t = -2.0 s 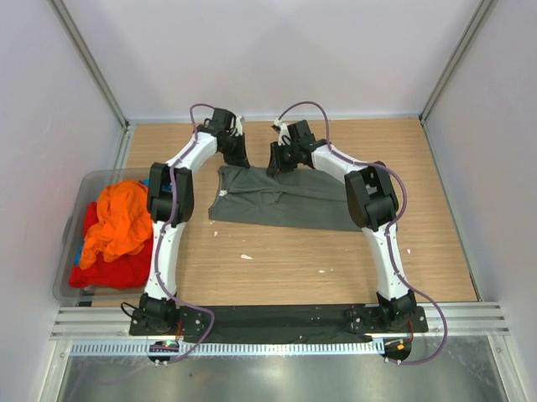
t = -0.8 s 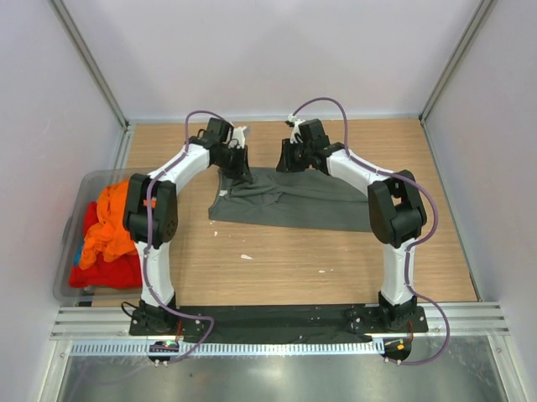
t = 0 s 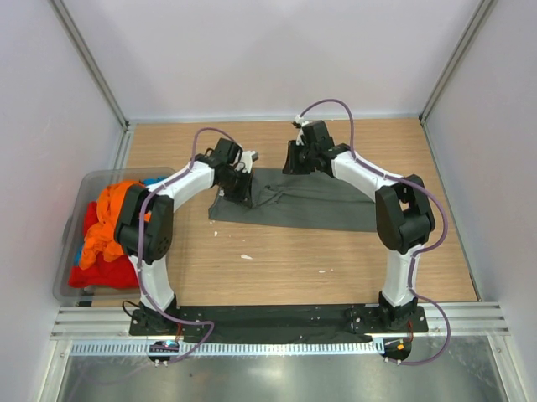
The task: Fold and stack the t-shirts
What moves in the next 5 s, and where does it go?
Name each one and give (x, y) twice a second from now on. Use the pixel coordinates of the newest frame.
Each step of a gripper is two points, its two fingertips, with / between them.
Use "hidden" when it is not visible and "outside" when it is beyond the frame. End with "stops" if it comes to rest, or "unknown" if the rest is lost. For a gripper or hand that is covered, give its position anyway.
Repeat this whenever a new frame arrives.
robot's left gripper: (251, 206)/(252, 206) (245, 207)/(251, 207) (240, 199)/(246, 198) (237, 195)/(244, 193) (233, 197)/(239, 195) (231, 199)/(238, 197) (226, 200)/(233, 198) (224, 200)/(230, 197) (222, 199)/(231, 196) (231, 214)/(241, 209) (245, 219)/(254, 213)
robot's right gripper: (283, 172)/(288, 172) (272, 184)/(278, 185) (274, 184)/(279, 186) (268, 189)/(274, 190) (268, 191)/(274, 192) (273, 188)/(275, 188) (280, 194)/(280, 194) (285, 194)/(285, 194) (279, 199)/(284, 198) (276, 190)/(285, 191) (275, 189)/(284, 191)

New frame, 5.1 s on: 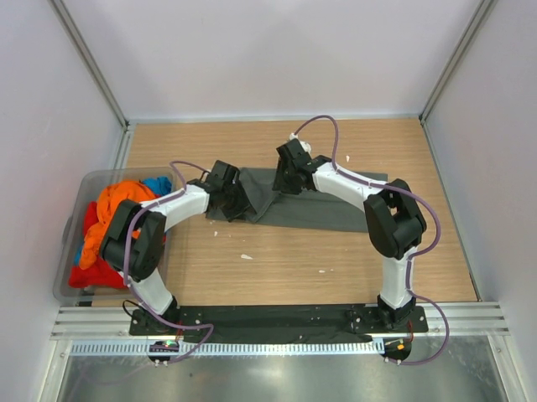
robot's left gripper: (246, 217)/(255, 212) (249, 217)/(256, 212) (251, 217)/(253, 215) (246, 203)/(246, 203) (244, 207)/(245, 207) (240, 201)/(247, 197) (225, 182)/(231, 179) (221, 173)/(228, 171) (216, 173)/(225, 169) (221, 164)/(226, 162) (220, 168)/(223, 166)
robot's right gripper: (274, 189)/(283, 191) (274, 190)/(283, 192) (279, 194)/(280, 194) (282, 189)/(282, 189) (284, 194)/(289, 194) (281, 194)/(290, 196) (284, 199)/(284, 199) (285, 202)/(289, 203) (321, 180)/(325, 182) (338, 179)/(342, 181) (351, 179)/(354, 181)

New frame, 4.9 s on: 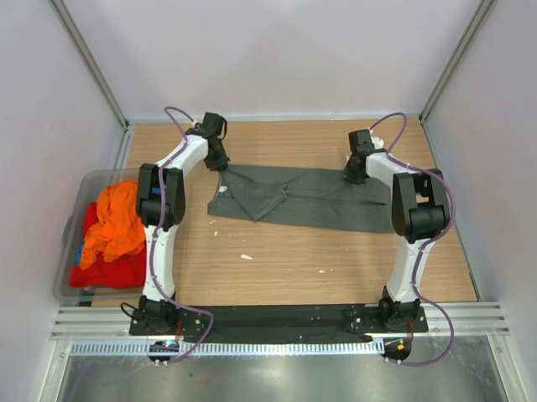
dark grey t-shirt: (301, 198) (305, 193) (305, 193) (304, 192) (304, 190) (302, 187) (300, 184) stops
robot's left gripper: (220, 170)/(223, 169) (228, 152)/(233, 150) (227, 152)/(234, 149) (218, 193)/(225, 189) (215, 198)/(217, 197) (216, 160)/(216, 160) (211, 152)/(221, 147) (293, 202)/(302, 202) (354, 238)/(363, 242) (346, 241)/(356, 245) (342, 244)/(353, 248)
robot's right gripper: (349, 180)/(352, 181) (353, 177)/(357, 179) (353, 168)/(360, 173) (346, 168)/(357, 174) (344, 170)/(355, 176) (345, 170)/(357, 176) (350, 167)/(362, 173) (363, 157)/(375, 164) (381, 162)/(394, 170) (399, 162)/(413, 170) (401, 162)/(415, 171)

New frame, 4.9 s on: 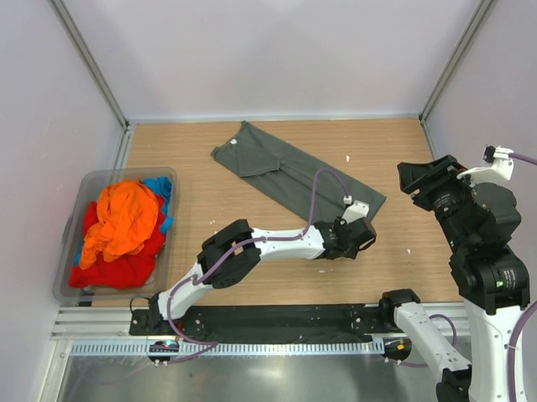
dark grey t-shirt: (299, 183) (299, 183) (299, 183) (299, 183) (296, 187) (288, 198) (277, 208) (269, 212) stops
robot's left gripper: (342, 244)/(353, 248) (342, 243)/(355, 240) (342, 249)/(352, 243) (345, 245)/(351, 241) (349, 243)/(349, 243) (314, 260)/(314, 260) (261, 282)/(261, 282) (233, 289)/(237, 289) (228, 253)/(239, 246) (224, 260)/(235, 254) (224, 269)/(237, 265)
robot's right gripper: (401, 162)/(415, 171) (405, 163)/(419, 172) (411, 165)/(425, 174) (415, 166)/(430, 176) (420, 166)/(436, 176) (410, 170)/(427, 180) (366, 194)/(380, 200) (337, 240)/(348, 245) (310, 247)/(315, 248) (284, 254)/(289, 254) (294, 264)/(301, 265)

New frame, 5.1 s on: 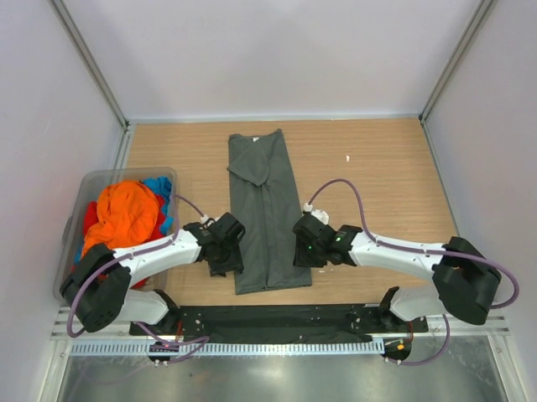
dark grey t-shirt: (268, 213) (268, 213) (268, 213) (268, 213) (268, 213) (268, 213) (268, 211) (267, 206) (265, 191) (265, 184) (264, 179)
robot's left gripper: (226, 274)/(240, 270) (233, 285)/(244, 280) (237, 289)/(247, 285) (231, 294)/(240, 290) (231, 294)/(239, 290) (236, 292)/(240, 289) (238, 284)/(238, 284) (242, 262)/(242, 262) (239, 219)/(239, 219) (231, 195)/(231, 195) (230, 182)/(230, 182)
robot's right gripper: (295, 263)/(303, 264) (304, 274)/(315, 275) (306, 279)/(314, 281) (310, 281)/(310, 281) (309, 280)/(310, 280) (310, 281)/(311, 281) (310, 279)/(310, 279) (299, 259)/(299, 259) (296, 213)/(296, 213) (294, 187)/(294, 187) (294, 175)/(294, 175)

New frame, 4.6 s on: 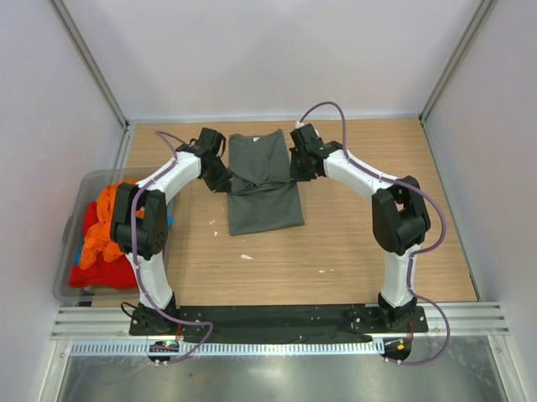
dark grey t-shirt: (264, 183) (264, 178) (264, 175) (264, 173) (264, 173) (262, 172) (260, 171) (260, 171) (260, 171) (261, 173) (263, 184)
robot's left gripper: (230, 190)/(230, 190) (230, 180)/(230, 180) (230, 177)/(231, 176) (223, 180)/(227, 177) (235, 189)/(237, 188) (232, 174)/(235, 173) (228, 175)/(231, 173) (214, 185)/(225, 179) (217, 215)/(229, 209) (224, 216)/(227, 214) (229, 232)/(229, 232)
robot's right gripper: (294, 180)/(294, 180) (293, 173)/(293, 173) (289, 167)/(291, 167) (293, 167)/(296, 167) (292, 175)/(294, 175) (288, 165)/(290, 165) (289, 161)/(291, 162) (293, 186)/(302, 187) (290, 196)/(298, 197) (295, 206)/(297, 206) (305, 225)/(305, 225)

